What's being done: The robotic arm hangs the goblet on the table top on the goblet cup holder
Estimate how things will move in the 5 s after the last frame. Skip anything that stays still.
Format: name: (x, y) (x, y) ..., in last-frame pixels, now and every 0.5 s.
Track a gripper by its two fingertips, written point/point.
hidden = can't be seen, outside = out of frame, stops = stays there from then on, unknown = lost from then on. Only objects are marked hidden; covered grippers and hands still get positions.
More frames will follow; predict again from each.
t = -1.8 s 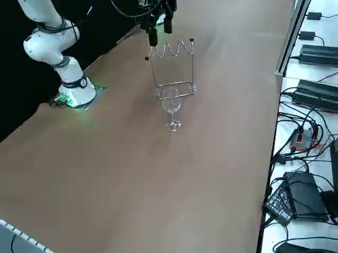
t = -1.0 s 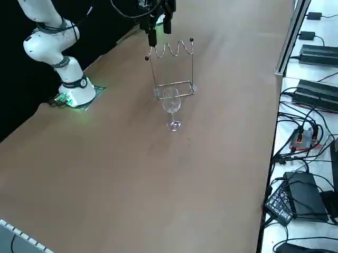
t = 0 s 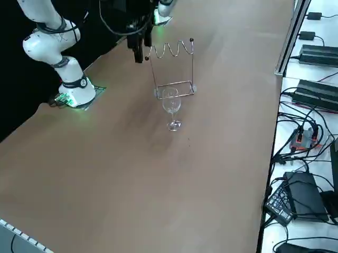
black robot gripper: (139, 63)/(148, 46) (145, 83)/(150, 60) (152, 103)/(152, 74) (158, 123)/(154, 87) (165, 132)/(158, 101) (171, 140)/(162, 115) (176, 139)/(166, 117) (181, 135)/(170, 115) (186, 131)/(175, 113) stops

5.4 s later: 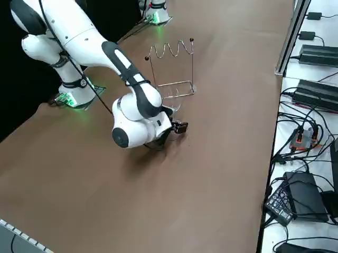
clear glass goblet: (172, 108) (173, 108) (173, 108) (174, 108) (175, 108) (175, 109) (176, 110) (178, 111) (180, 111) (184, 109) (189, 107)
black robot gripper: (186, 128)/(174, 112) (187, 126)/(176, 112) (187, 125)/(177, 113) (187, 124)/(179, 114) (186, 123)/(180, 116) (185, 122)/(181, 118) (185, 123)/(181, 119) (185, 125)/(181, 120) (185, 125)/(182, 120) (186, 123)/(182, 119) (186, 122)/(183, 117)

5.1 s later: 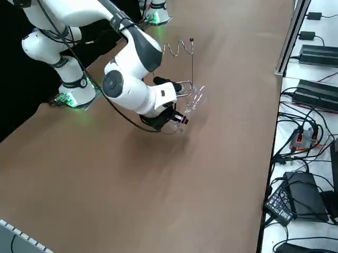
clear glass goblet: (190, 106) (191, 108) (191, 110) (190, 110) (182, 103) (179, 95) (176, 87) (177, 82) (178, 76) (182, 70) (186, 69)
black robot gripper: (186, 121)/(183, 116) (185, 123)/(182, 118) (183, 124)/(180, 119) (177, 119)/(175, 113) (168, 108)/(167, 103) (163, 96)/(163, 91) (159, 84)/(160, 79) (162, 74)/(163, 70) (164, 64)/(166, 60) (170, 56)/(172, 52) (176, 55)/(178, 51)

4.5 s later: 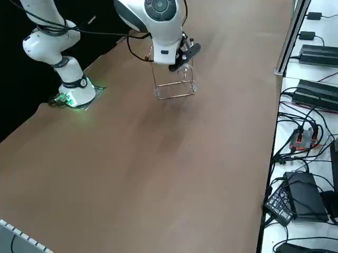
clear glass goblet: (182, 70) (186, 69) (188, 69) stops
black robot gripper: (170, 56)/(172, 52) (176, 55)/(178, 51) (179, 54)/(181, 51) (181, 55)/(183, 51) stops

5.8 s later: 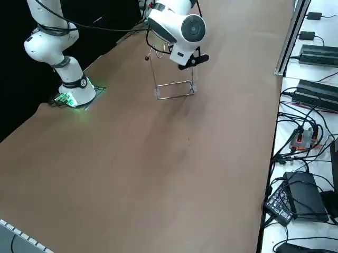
black robot gripper: (180, 54)/(182, 51) (181, 53)/(183, 50) (182, 52)/(184, 49) (181, 53)/(184, 49) (180, 53)/(185, 48) (179, 54)/(186, 45) (179, 52)/(187, 43) (179, 50)/(188, 41) (182, 50)/(193, 39) (187, 50)/(201, 36) (189, 56)/(202, 41)

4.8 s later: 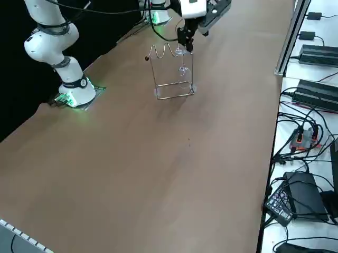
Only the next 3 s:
black robot gripper: (190, 51)/(205, 35) (188, 62)/(200, 48) (182, 61)/(192, 48) (171, 52)/(182, 40) (159, 47)/(172, 35) (151, 46)/(165, 33) (148, 47)/(162, 35)

